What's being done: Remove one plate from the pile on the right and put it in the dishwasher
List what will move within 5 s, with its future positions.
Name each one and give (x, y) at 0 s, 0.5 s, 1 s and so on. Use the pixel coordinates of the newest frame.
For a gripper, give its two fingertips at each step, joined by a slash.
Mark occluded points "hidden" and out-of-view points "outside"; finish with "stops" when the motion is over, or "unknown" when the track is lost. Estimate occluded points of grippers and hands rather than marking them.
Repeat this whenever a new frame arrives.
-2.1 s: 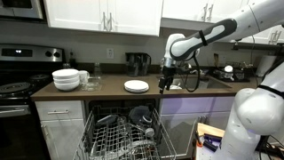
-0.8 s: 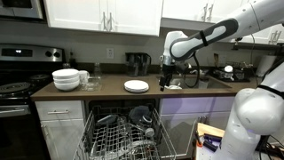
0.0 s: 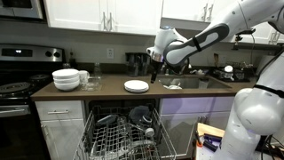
gripper: (154, 75)/(152, 83) (141, 76)/(141, 85) (138, 75)/(138, 85) (139, 77)/(138, 87) (139, 78)/(138, 88) (138, 80)/(138, 90) stops

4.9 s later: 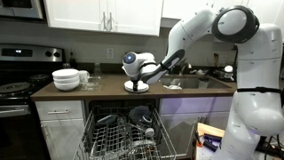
gripper: (137, 80)/(136, 90) (138, 80)/(137, 90) (138, 81)/(137, 89) (138, 81)/(138, 89) (138, 82)/(138, 89) (138, 85)/(138, 88) (138, 85)/(138, 88) (138, 85)/(138, 87) (139, 83)/(139, 88) (138, 85)/(138, 85) (137, 85)/(137, 85)

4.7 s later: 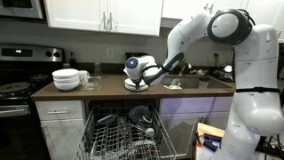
gripper: (138, 85)/(138, 85) (135, 85)/(135, 85) (132, 84)/(132, 85) (133, 83)/(133, 87) (135, 80)/(135, 88) (135, 82)/(135, 87) (134, 81)/(134, 89) (133, 84)/(133, 87) (134, 84)/(134, 90) (134, 87)/(134, 89) (134, 87)/(134, 87)

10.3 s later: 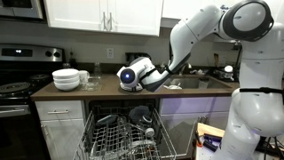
white plate: (132, 83) (132, 83) (131, 83) (129, 84) (128, 85) (126, 87) (123, 89) (122, 92) (120, 96) (119, 100) (117, 104)
gripper: (134, 82)/(134, 83) (134, 82)/(134, 82) (134, 84)/(134, 85) (132, 87)/(132, 87) (131, 87)/(131, 88) (130, 89)/(130, 90) (129, 91)/(129, 92) (130, 91)/(130, 92) (129, 97)/(129, 97) (128, 102)/(128, 102) (126, 105)/(127, 106)

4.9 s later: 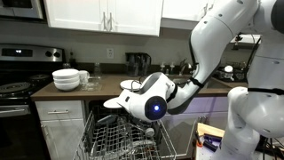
white plate: (117, 103) (116, 107) (116, 109) (116, 113) (117, 113) (116, 121) (116, 129) (114, 135) (114, 132) (109, 131) (106, 129)
gripper: (126, 105)/(127, 106) (126, 108)/(126, 109) (127, 110)/(127, 111) (127, 113)/(127, 114) (128, 111)/(128, 112) (126, 110)/(126, 110) (126, 122)/(126, 123) (122, 132)/(123, 133) (121, 127)/(121, 127) (117, 125)/(117, 126) (114, 123)/(114, 123)

